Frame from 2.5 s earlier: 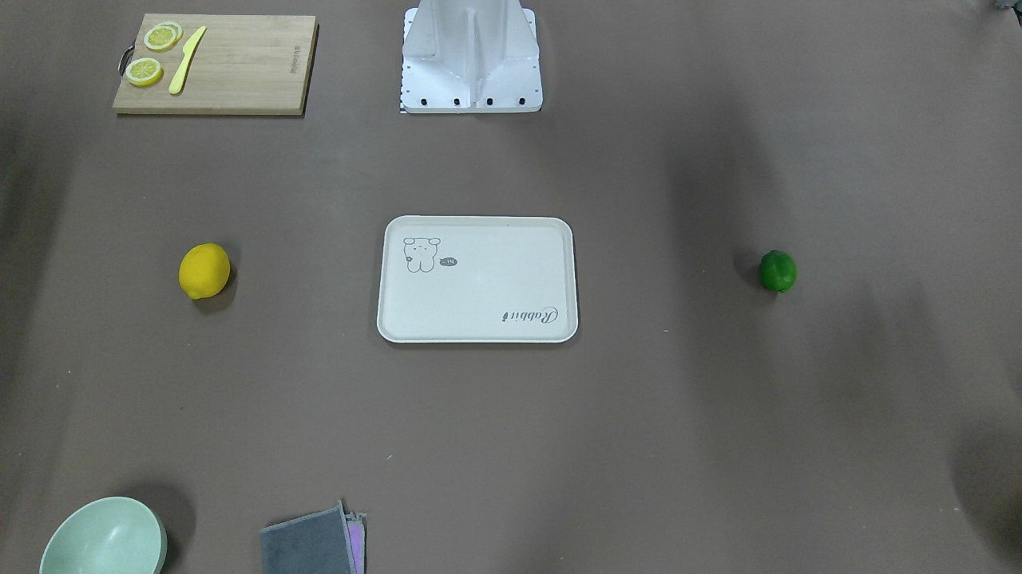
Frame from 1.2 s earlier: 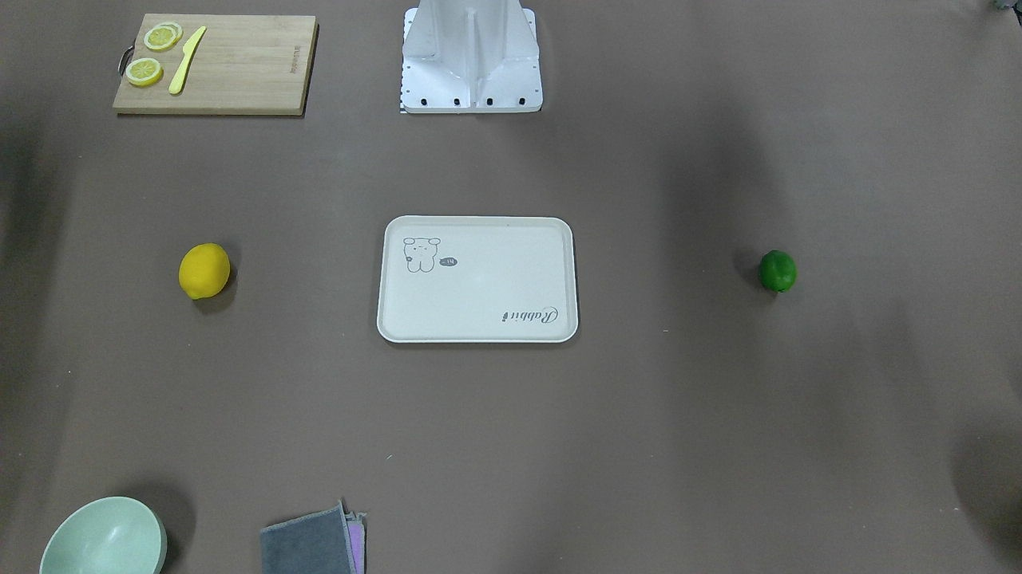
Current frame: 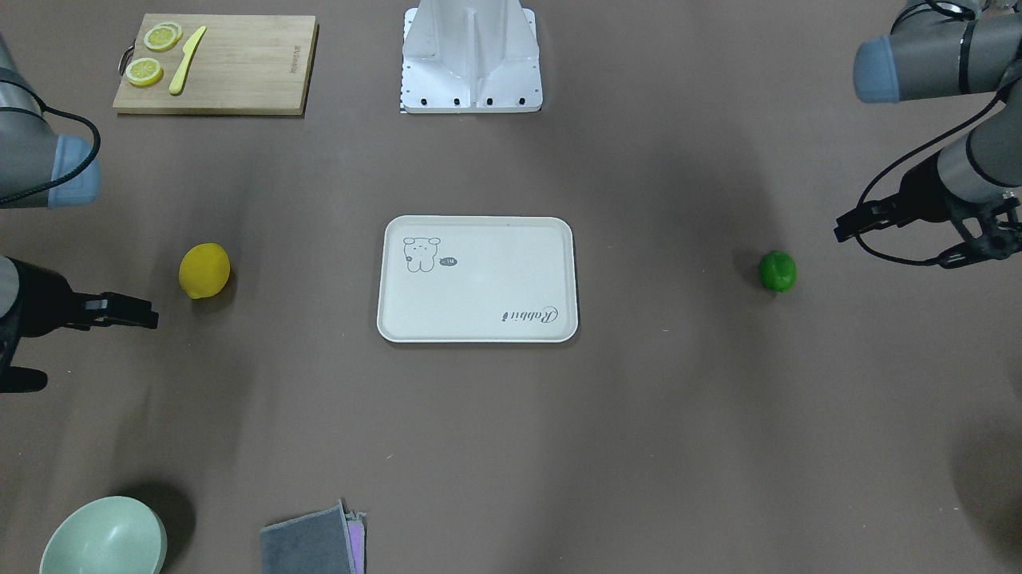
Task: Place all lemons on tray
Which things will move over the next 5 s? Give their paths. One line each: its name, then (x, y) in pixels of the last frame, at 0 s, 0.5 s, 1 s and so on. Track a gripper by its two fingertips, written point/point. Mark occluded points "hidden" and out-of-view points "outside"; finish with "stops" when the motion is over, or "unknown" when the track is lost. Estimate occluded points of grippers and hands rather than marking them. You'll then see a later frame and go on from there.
yellow lemon: (204, 271) (204, 271) (204, 271) (204, 271) (210, 271) (216, 271) (233, 274) (290, 286) (347, 298) (370, 295) (393, 293)
green lime: (778, 271) (778, 271) (778, 271) (778, 271) (784, 269) (791, 268) (811, 264) (873, 252) (934, 241) (920, 243) (906, 246)
robot's left gripper: (895, 223)/(840, 235) (844, 242)/(790, 252) (823, 257)/(771, 264) (812, 264)/(760, 270) (802, 267)/(756, 274) (790, 268)/(762, 272) (822, 260)/(792, 265) (898, 245)/(864, 251) (948, 239)/(910, 246) (943, 253)/(903, 260) (918, 262)/(877, 268)
robot's right gripper: (139, 324)/(74, 326) (203, 308)/(142, 313) (215, 297)/(155, 302) (216, 285)/(159, 288) (224, 275)/(169, 277) (227, 267)/(189, 269) (239, 271)/(201, 276) (289, 292)/(249, 297) (364, 297)/(323, 301) (402, 280)/(362, 288) (423, 279)/(386, 289)

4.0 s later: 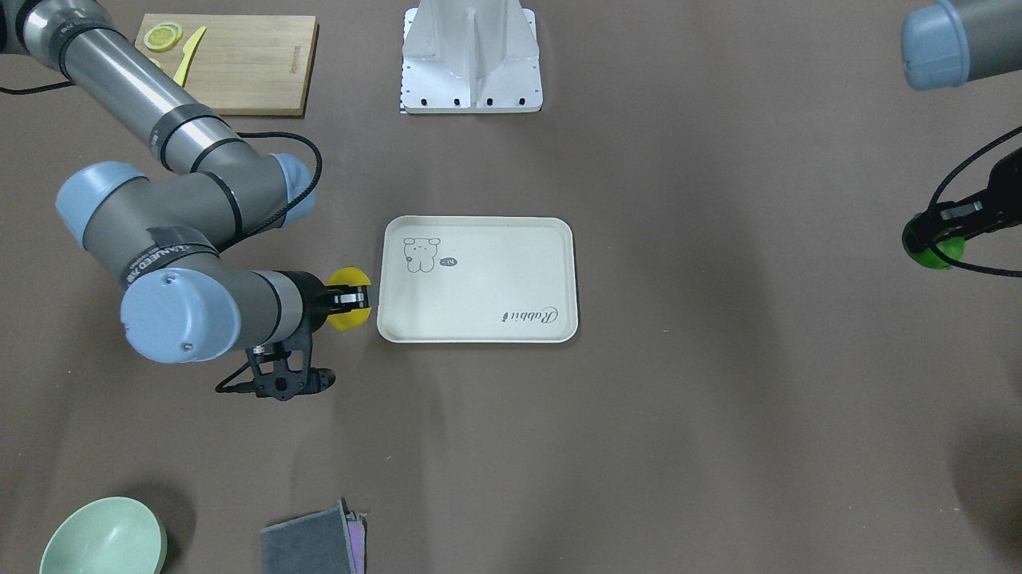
yellow lemon: (347, 298) (370, 296) (393, 293) (416, 290) stops
green lime: (934, 241) (920, 243) (907, 246) (893, 249) (791, 250) (686, 251) (581, 252) (547, 268) (535, 278) stops
robot's left gripper: (948, 239)/(910, 246) (943, 253)/(903, 260) (919, 262)/(878, 268) (907, 247)/(864, 250) (802, 234)/(760, 238) (654, 238)/(617, 243) (576, 261)/(543, 266) (554, 269)/(524, 274) (561, 265)/(514, 273) (639, 279)/(582, 287) (819, 295)/(756, 298)
robot's right gripper: (363, 297)/(321, 301) (401, 281)/(362, 288) (423, 279)/(386, 289) (429, 280)/(391, 292) (402, 308)/(345, 322) (251, 371)/(192, 374) (78, 392)/(23, 385) (57, 351)/(1, 350) (29, 288)/outside outside outside

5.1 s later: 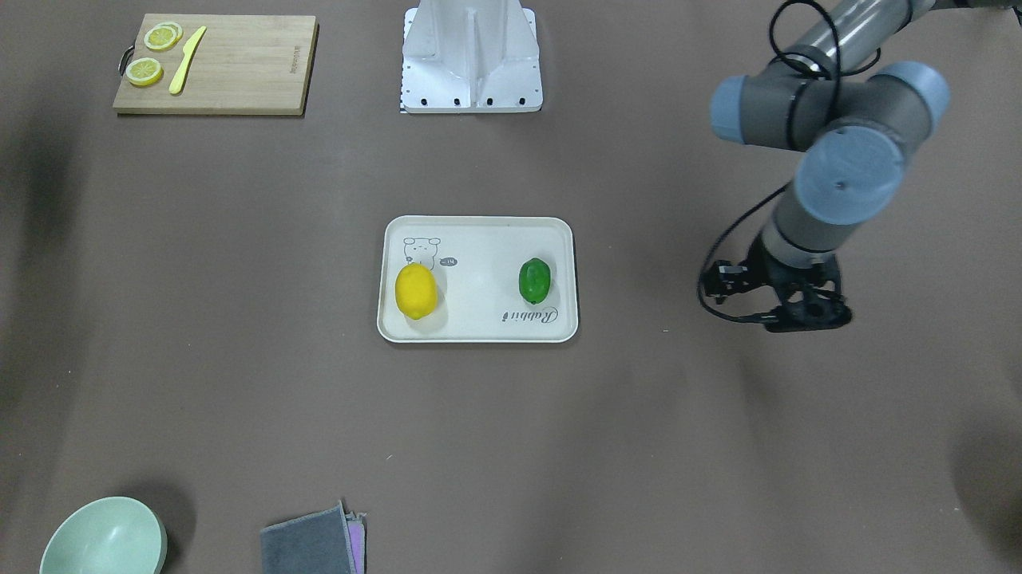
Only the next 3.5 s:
robot's left gripper: (843, 295)/(780, 298) (950, 281)/(889, 284) (1019, 227)/(960, 230) outside/(992, 175) outside/(1010, 159) outside/(1020, 149) outside/(1018, 133) outside/(1016, 129)

